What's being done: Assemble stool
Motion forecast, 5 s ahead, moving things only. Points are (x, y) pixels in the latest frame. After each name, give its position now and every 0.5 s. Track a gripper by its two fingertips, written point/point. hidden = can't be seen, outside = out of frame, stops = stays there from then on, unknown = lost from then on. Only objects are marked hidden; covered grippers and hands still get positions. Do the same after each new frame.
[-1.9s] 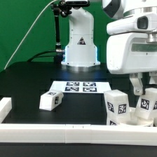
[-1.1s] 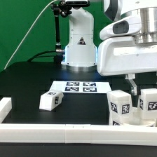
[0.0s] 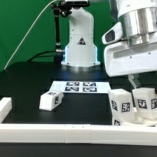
gripper: (143, 94)/outside (147, 93)/(156, 93) (144, 84)/outside (141, 85)/outside (144, 83)/outside (147, 84)/outside (150, 86)/outside outside/(152, 84) outside/(144, 89) (154, 96)/(147, 91) (150, 96)/(150, 91)

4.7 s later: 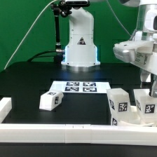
white tagged stool leg: (147, 108) (148, 108) (149, 107) (152, 107) (154, 105) (152, 106) (150, 106) (150, 106) (151, 106) stops
white tagged stool leg: (119, 105) (121, 106) (121, 106) (122, 105) (126, 100) (125, 104) (122, 106) (122, 106) (123, 106) stops
gripper: (154, 96)/(147, 91) (150, 96)/(153, 92) (147, 95)/(156, 92) (148, 94)/outside (153, 93)/outside (150, 93)/outside (141, 92)/outside (141, 94)/outside (146, 94)/outside (149, 94)/outside (148, 95)/outside

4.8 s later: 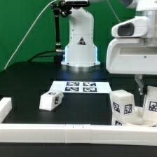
white tagged stool leg: (152, 106) (153, 106) (153, 107) (152, 107) (151, 107) (151, 107) (151, 107) (151, 107) (151, 107) (150, 107) (149, 108)
white tagged stool leg: (123, 107) (124, 107) (125, 107) (124, 107) (124, 107) (124, 107) (124, 107) (124, 107) (124, 107) (123, 107) (119, 106)
gripper: (148, 94)/outside (149, 94)/outside (148, 92)/outside (149, 85)/outside (150, 88)/outside (150, 90)/outside outside outside/(155, 87) outside/(146, 89) (156, 99)/(147, 95) (152, 99)/(146, 94)

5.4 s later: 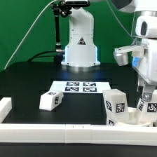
white tagged stool leg: (148, 108) (147, 108) (146, 107) (144, 109) (141, 108) stops
white tagged stool leg: (116, 106) (115, 104) (115, 101) (117, 100) (117, 99) stops
round white stool seat: (130, 121) (130, 119) (131, 118) (133, 118) stops
gripper: (146, 100)/(143, 95) (138, 99)/(145, 95) (136, 98)/(149, 95) (137, 98)/(152, 97) (132, 97)/(150, 98) (96, 75)/(127, 75) (89, 78)/(120, 77) (62, 83)/(91, 83) (42, 85)/(70, 86) (30, 84)/(57, 85) (29, 91)/(52, 93)

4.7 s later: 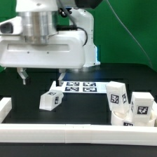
white tagged stool leg: (51, 100) (51, 100) (51, 100) (51, 100) (51, 100) (52, 100) (64, 80) (73, 70) (81, 63) (84, 66) (86, 69)
gripper: (28, 85)/(53, 87) (29, 91)/(52, 93) (37, 92)/(56, 95) (39, 94)/(58, 97) (40, 100)/(60, 103) (45, 101)/(55, 103) (55, 84)/(66, 84) (64, 74)/(76, 74) (74, 64)/(87, 62) (73, 64)/(86, 62) (74, 62)/(88, 61)

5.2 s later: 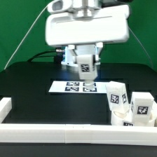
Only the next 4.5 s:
white tagged stool leg: (87, 70) (121, 71) (134, 74) (146, 77) (150, 81) (147, 84) (147, 87) (146, 91) (145, 94) (144, 95)
gripper: (83, 64)/(97, 63) (120, 66)/(134, 65) (134, 69)/(149, 68) (137, 71)/(152, 69) (144, 75)/outside (141, 77)/(156, 77) (141, 80)/(155, 79) (140, 85)/(154, 85) (139, 89)/(154, 89) (138, 90)/(153, 89)

